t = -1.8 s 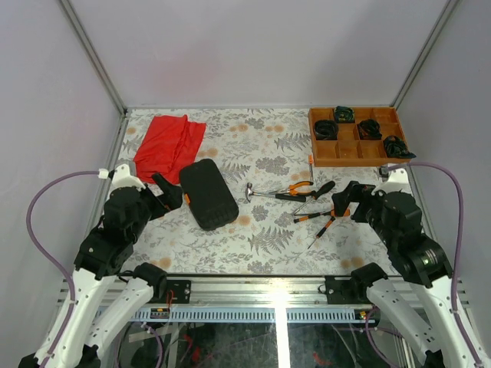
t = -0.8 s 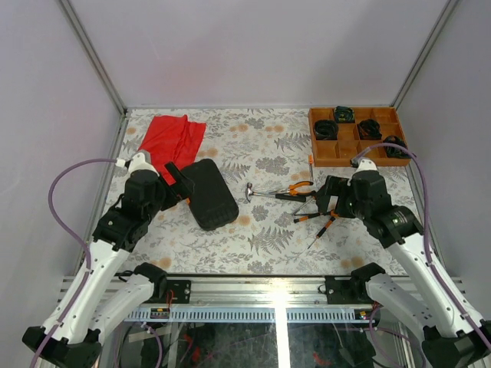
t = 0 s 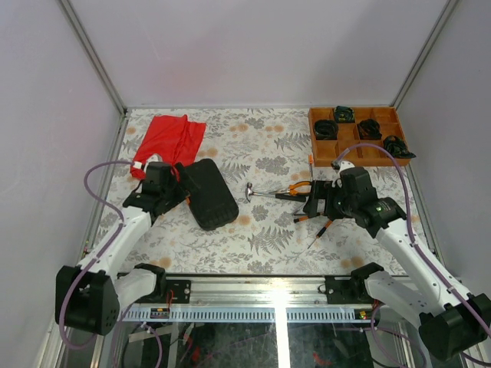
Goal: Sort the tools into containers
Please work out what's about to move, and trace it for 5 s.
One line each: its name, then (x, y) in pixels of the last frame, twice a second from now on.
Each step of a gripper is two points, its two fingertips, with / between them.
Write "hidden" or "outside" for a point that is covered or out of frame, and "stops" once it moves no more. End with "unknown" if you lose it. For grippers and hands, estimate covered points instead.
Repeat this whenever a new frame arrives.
black tool case: (209, 194) (210, 194) (214, 195) (230, 202) (237, 204) (242, 206) (243, 206) (243, 206) (243, 206) (247, 212) (256, 223)
black-handled claw hammer: (275, 195) (275, 195) (276, 195) (278, 195) (283, 194) (287, 194) (288, 194) stops
large black-handled screwdriver: (315, 196) (315, 196) (315, 196) (315, 196) (316, 198) (319, 201) (320, 202) (320, 202) (320, 202) (323, 203) (326, 203)
robot's left gripper: (176, 200)/(197, 185) (182, 199)/(201, 185) (191, 198)/(205, 188) (210, 208)/(222, 202) (217, 221)/(229, 214) (218, 225)/(234, 217) (202, 219)/(220, 208) (202, 214)/(221, 203) (214, 214)/(231, 205) (226, 222)/(240, 217) (232, 233)/(247, 229)
robot's right gripper: (304, 209)/(328, 209) (301, 211)/(324, 210) (300, 211)/(323, 210) (300, 211)/(322, 211) (297, 212)/(318, 213) (297, 210)/(318, 210) (296, 190)/(319, 192) (267, 187)/(286, 188) (251, 200)/(267, 199) (253, 213)/(266, 212) (269, 226)/(283, 223)

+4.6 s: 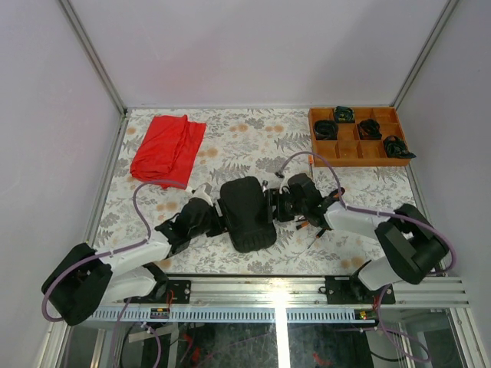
black tool case: (248, 215) (257, 224) (257, 224) (257, 223) (260, 221) stops
robot's left gripper: (228, 226)/(242, 221) (228, 228)/(246, 223) (213, 220)/(230, 213) (224, 229)/(238, 223) (234, 221)/(246, 216) (234, 217)/(247, 213) (229, 220)/(240, 215) (232, 221)/(240, 218) (233, 214)/(234, 214) (221, 221)/(222, 221) (212, 219)/(229, 213)
robot's right gripper: (256, 218)/(269, 216) (271, 227)/(288, 223) (270, 221)/(288, 217) (267, 221)/(282, 217) (269, 221)/(281, 220) (271, 220)/(283, 219) (270, 219)/(283, 219) (271, 219)/(283, 219) (271, 219)/(283, 219) (270, 219)/(283, 219) (268, 213)/(288, 211)

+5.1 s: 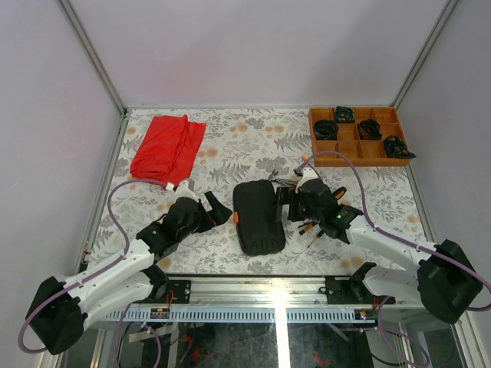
robot's left gripper: (209, 218)/(230, 211) (210, 219)/(230, 211) (216, 223)/(235, 216) (221, 227)/(238, 220) (225, 226)/(241, 217) (226, 226)/(241, 217) (226, 226)/(241, 217) (226, 226)/(241, 217) (226, 226)/(241, 218) (231, 224)/(242, 215) (237, 221)/(244, 212)
robot's right gripper: (268, 210)/(288, 208) (265, 210)/(286, 205) (262, 213)/(278, 210) (269, 209)/(279, 210) (272, 208)/(279, 210) (273, 210)/(285, 212) (270, 210)/(281, 211) (266, 212)/(277, 212) stops

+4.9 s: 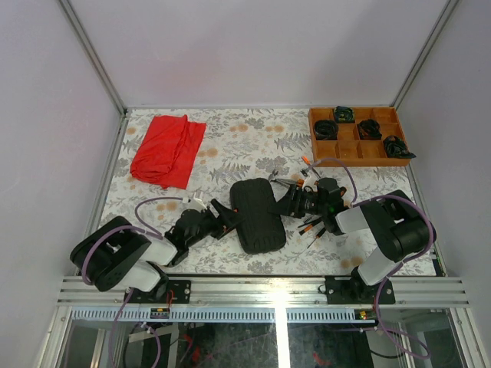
robot's left gripper: (236, 221)/(244, 213) (237, 219)/(244, 211) (235, 214)/(245, 207) (234, 212)/(245, 206) (228, 214)/(239, 209) (229, 213)/(236, 209) (221, 222)/(231, 216) (216, 224)/(226, 218) (213, 225)/(223, 220) (218, 220)/(227, 216) (225, 216)/(229, 213)
robot's right gripper: (270, 209)/(276, 211) (270, 209)/(277, 210) (270, 207)/(277, 209) (271, 205)/(278, 207) (271, 205)/(277, 206) (271, 205)/(277, 207) (271, 205)/(277, 207) (271, 205)/(277, 207) (271, 204)/(277, 205) (273, 200)/(283, 200) (279, 199)/(290, 198)

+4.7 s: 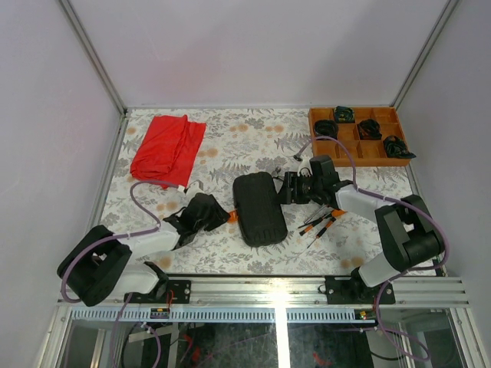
robot's right gripper: (275, 200)/(284, 200) (279, 200)/(291, 199) (275, 207)/(288, 204) (265, 207)/(287, 197) (245, 226)/(265, 209) (246, 228)/(263, 210) (249, 218)/(269, 201) (249, 220)/(269, 202) (249, 230)/(265, 211) (251, 223)/(269, 204) (262, 208)/(284, 193)

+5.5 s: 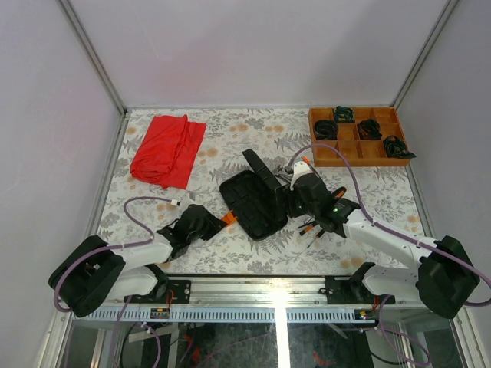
black tool case: (258, 199) (255, 196) (249, 196) (237, 200) (239, 208) stops
robot's left gripper: (223, 223)/(224, 223) (215, 229)/(218, 226) (204, 236)/(214, 227) (198, 225)/(210, 216) (198, 228)/(212, 220) (203, 223)/(218, 217) (201, 221)/(216, 214) (201, 216)/(215, 210) (204, 218)/(219, 212) (200, 212)/(216, 206) (203, 215)/(219, 209)
robot's right gripper: (274, 207)/(294, 199) (281, 200)/(291, 197) (275, 199)/(284, 197) (264, 210)/(270, 210) (277, 216)/(296, 215) (288, 208)/(302, 205) (284, 206)/(291, 204) (288, 219)/(289, 219) (289, 215)/(299, 213) (285, 204)/(292, 202) (283, 210)/(287, 209)

